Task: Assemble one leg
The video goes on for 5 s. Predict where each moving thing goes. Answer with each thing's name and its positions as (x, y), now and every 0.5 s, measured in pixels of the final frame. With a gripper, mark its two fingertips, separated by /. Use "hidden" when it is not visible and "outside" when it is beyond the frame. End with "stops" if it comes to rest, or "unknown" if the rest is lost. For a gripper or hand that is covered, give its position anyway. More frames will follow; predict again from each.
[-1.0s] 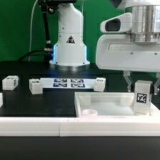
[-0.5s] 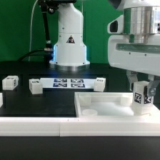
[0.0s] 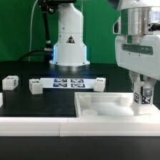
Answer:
gripper: (139, 92)/(146, 95) (135, 90)/(153, 97) (131, 91)/outside (133, 91)/outside (131, 93)/outside (139, 93)/(153, 93) (138, 93)/(152, 93) (136, 93)/(149, 95) (139, 92)/(146, 95) (138, 91)/(146, 95) (132, 90)/(155, 95)

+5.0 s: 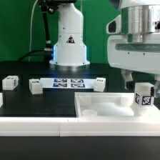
gripper: (132, 90)/(155, 95) (130, 91)/outside (132, 92)/outside (131, 94)/outside (139, 94)/(153, 94) (137, 93)/(152, 95) (134, 93)/(146, 95) (136, 92)/(144, 95) (138, 91)/(141, 95) (137, 90)/(143, 97) (133, 90)/(150, 97)

